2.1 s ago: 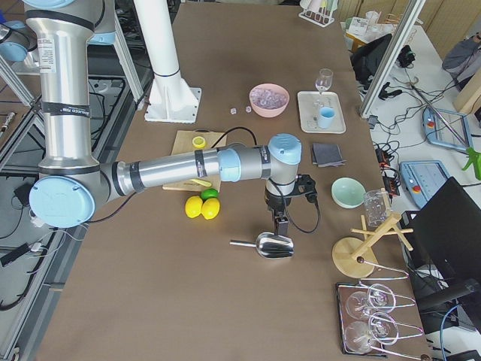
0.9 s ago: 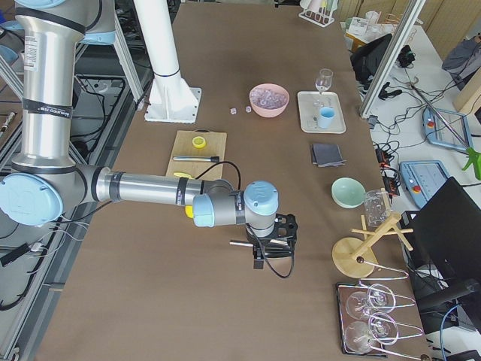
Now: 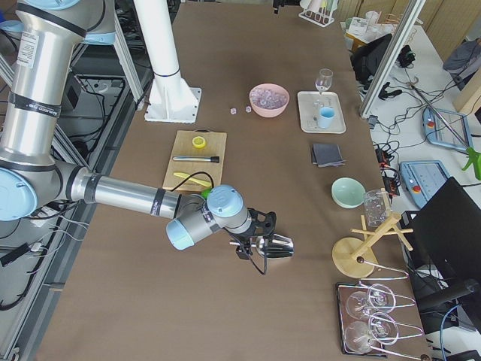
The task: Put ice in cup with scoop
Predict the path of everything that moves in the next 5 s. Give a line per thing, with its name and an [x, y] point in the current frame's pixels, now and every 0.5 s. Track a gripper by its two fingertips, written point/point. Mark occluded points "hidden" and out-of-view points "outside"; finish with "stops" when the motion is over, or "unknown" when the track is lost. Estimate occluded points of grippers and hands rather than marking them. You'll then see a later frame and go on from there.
metal scoop: [268, 245] [268, 245] [268, 245] [268, 245] [269, 246] [272, 239] [284, 208] [297, 178] [294, 153] [279, 132] [270, 114]
robot's left gripper: [281, 13]/[274, 18] [281, 28]/[270, 32] [273, 47]/[259, 48] [267, 64]/[252, 64] [267, 79]/[251, 79] [272, 86]/[256, 86] [275, 90]/[259, 90] [275, 90]/[259, 91] [273, 91]/[257, 92] stops
robot's right gripper: [253, 225]/[249, 250] [248, 224]/[244, 247] [243, 229]/[239, 251] [241, 233]/[238, 253] [239, 241]/[238, 250] [241, 238]/[240, 243] [251, 216]/[252, 221] [271, 182]/[273, 187] [273, 170]/[276, 173] [267, 146]/[272, 148] [260, 125]/[265, 126]

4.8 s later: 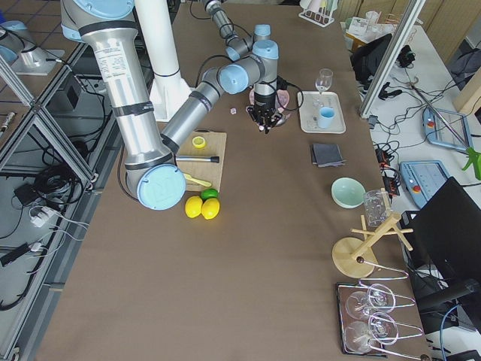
metal scoop: [271, 120] [267, 107] [266, 101] [266, 100] [266, 100] [266, 100] stops
robot's right gripper: [263, 133]/[267, 134] [258, 116]/[263, 117] [261, 106]/[266, 106] [261, 105]/[265, 105] [260, 105]/[265, 105] [261, 104]/[265, 104] [262, 106]/[267, 106] [262, 111]/[267, 111] [260, 117]/[264, 116] stops

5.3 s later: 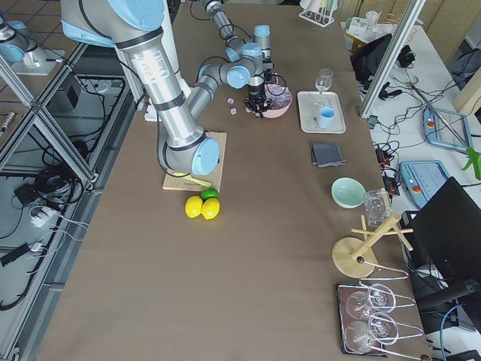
metal scoop: [271, 99] [272, 95] [276, 94] [282, 93] [294, 95] [309, 100] [320, 107] [320, 109] stops
robot's left gripper: [273, 93]/[257, 95] [273, 93]/[257, 95] [273, 93]/[257, 95] [273, 93]/[257, 94] [273, 92]/[257, 93] [272, 90]/[257, 91] [267, 76]/[252, 78] [267, 58]/[253, 61] [280, 28]/[270, 31] outside outside
robot's right gripper: [258, 116]/[262, 116] [258, 114]/[262, 115] [259, 113]/[263, 114] [263, 112]/[267, 114] [274, 113]/[277, 115] [290, 117]/[294, 120] [301, 121]/[305, 123] [301, 122]/[304, 124] [298, 120]/[302, 122] stops

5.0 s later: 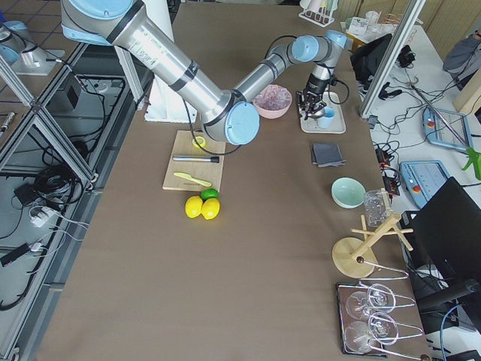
metal scoop: [319, 111] [317, 115] [315, 119] [312, 125] [300, 160] [290, 186] [282, 210] [274, 232] [268, 240] [265, 244] [265, 244]
robot's right gripper: [300, 118]/[304, 120] [304, 115]/[308, 117] [304, 115]/[308, 117] [295, 131]/[299, 134] [275, 159]/[278, 163] [260, 188]/[261, 193] [248, 217]/[248, 222] [240, 233]/[240, 238] [239, 235]/[238, 245] [246, 230]/[245, 254] [246, 240]/[246, 267]

